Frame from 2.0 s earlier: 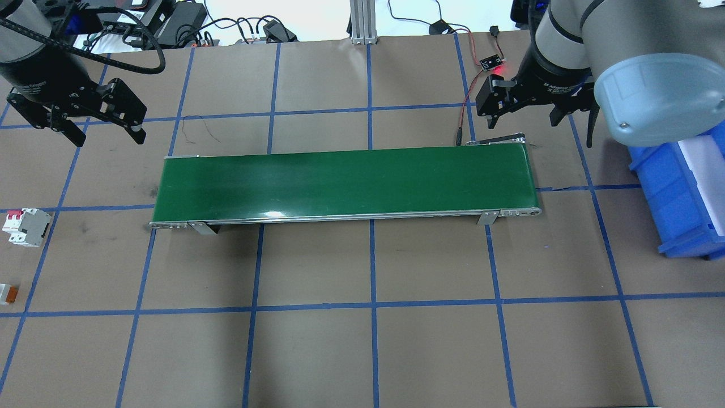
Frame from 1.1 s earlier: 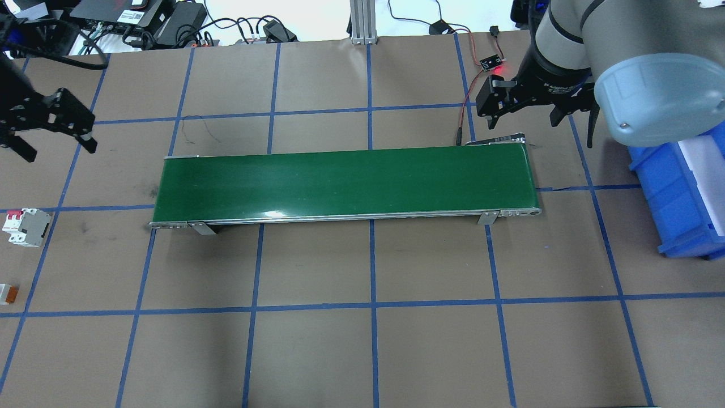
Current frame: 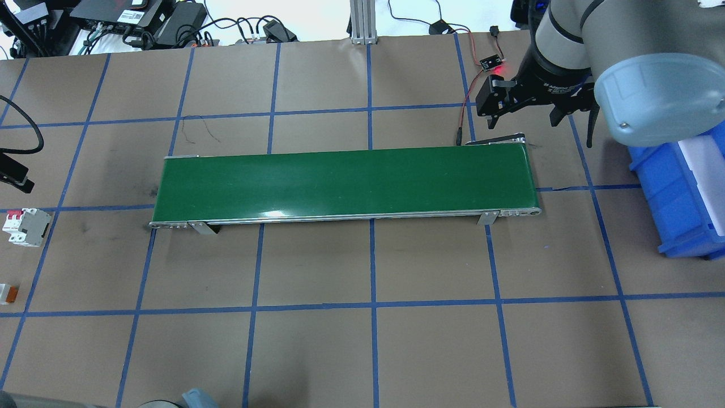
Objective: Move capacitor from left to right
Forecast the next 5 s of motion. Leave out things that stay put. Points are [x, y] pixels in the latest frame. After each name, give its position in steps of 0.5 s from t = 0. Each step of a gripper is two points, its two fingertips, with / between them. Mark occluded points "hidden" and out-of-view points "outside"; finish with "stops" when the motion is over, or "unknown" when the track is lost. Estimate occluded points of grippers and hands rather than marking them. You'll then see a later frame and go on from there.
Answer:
robot's left gripper: outside/[28, 191] outside/[14, 217] outside outside outside outside outside outside outside outside outside

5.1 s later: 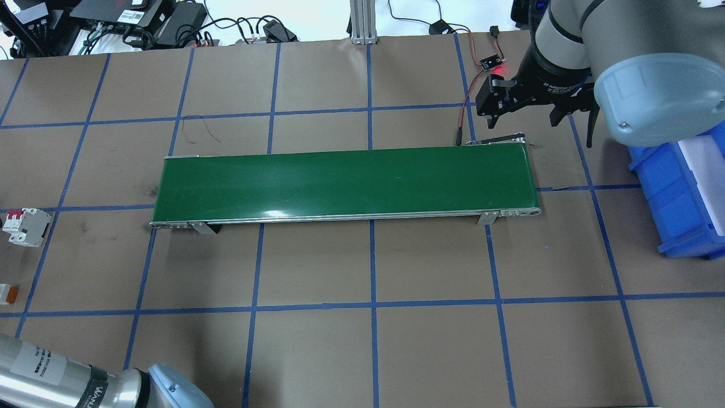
dark cylindrical capacitor: hidden hidden hidden [68, 154] [150, 160] [185, 178] [198, 178] [212, 178] [226, 178] [243, 177] [260, 177]
robot's left gripper: outside outside outside [64, 159]/[82, 159] [150, 172]/[167, 172] [179, 184]/[194, 184] [183, 184]/[198, 184] [185, 175]/[215, 174] [159, 124]/[203, 120] [133, 114]/[180, 111] [106, 132]/[159, 129]

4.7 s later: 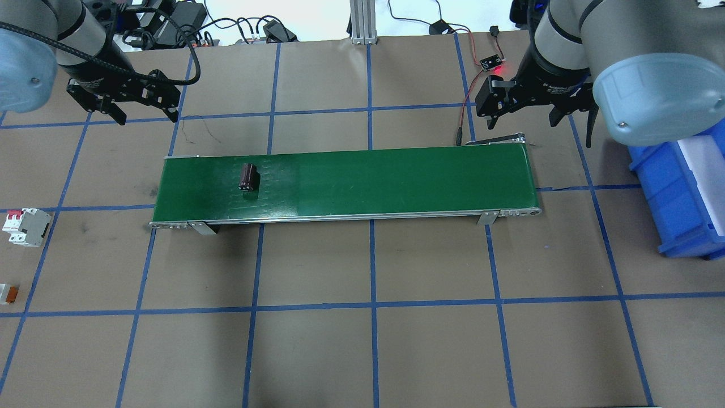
dark cylindrical capacitor: [248, 177] [266, 177] [282, 176] [298, 175] [314, 175] [332, 174] [348, 172] [364, 172] [380, 171] [397, 171] [414, 170]
robot's left gripper: [124, 123]/[173, 120] [96, 134]/[151, 133] [92, 137]/[148, 136] [100, 134]/[155, 130] stops
robot's right gripper: [492, 124]/[549, 122] [489, 130]/[546, 128] [484, 138]/[539, 135] [483, 140]/[536, 138] [478, 145]/[530, 143] [462, 149]/[509, 147] [448, 146]/[492, 146] [440, 155]/[482, 157] [436, 158]/[478, 160] [435, 160]/[477, 162] [434, 163]/[476, 166]

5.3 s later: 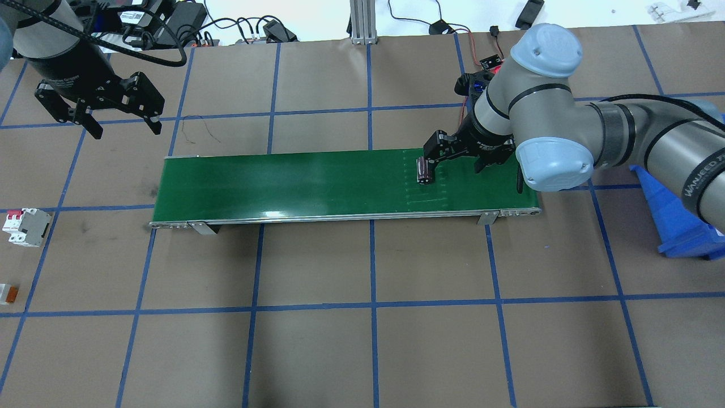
dark cylindrical capacitor: [424, 170] [442, 170] [458, 170] [458, 166] [504, 136] [600, 116] [675, 116] hidden hidden [702, 176] [689, 165]
robot's right gripper: [433, 165]/[475, 169] [432, 171]/[471, 174] [437, 174]/[466, 176] [449, 171]/[464, 172] [491, 137]/[508, 135] [596, 118]/[616, 115] [715, 128]/outside outside outside [700, 182]/[715, 181] [692, 163]/[707, 162]

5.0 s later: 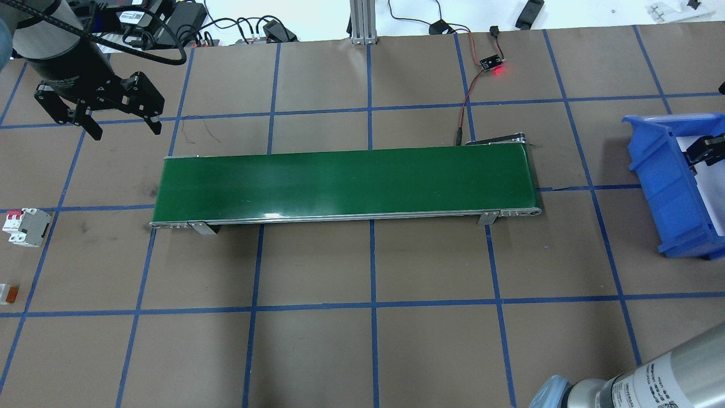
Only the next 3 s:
robot's left gripper: [102, 138]/[157, 133] [101, 138]/[156, 132] [100, 137]/[155, 131] [93, 134]/[150, 128] [90, 132]/[147, 127] [88, 131]/[146, 126] [84, 132]/[143, 127]
robot's right gripper: [691, 163]/[707, 161] [691, 151]/outside outside [678, 95]/outside [569, 92]/[629, 90] [523, 99]/[581, 99] [520, 99]/[579, 98]

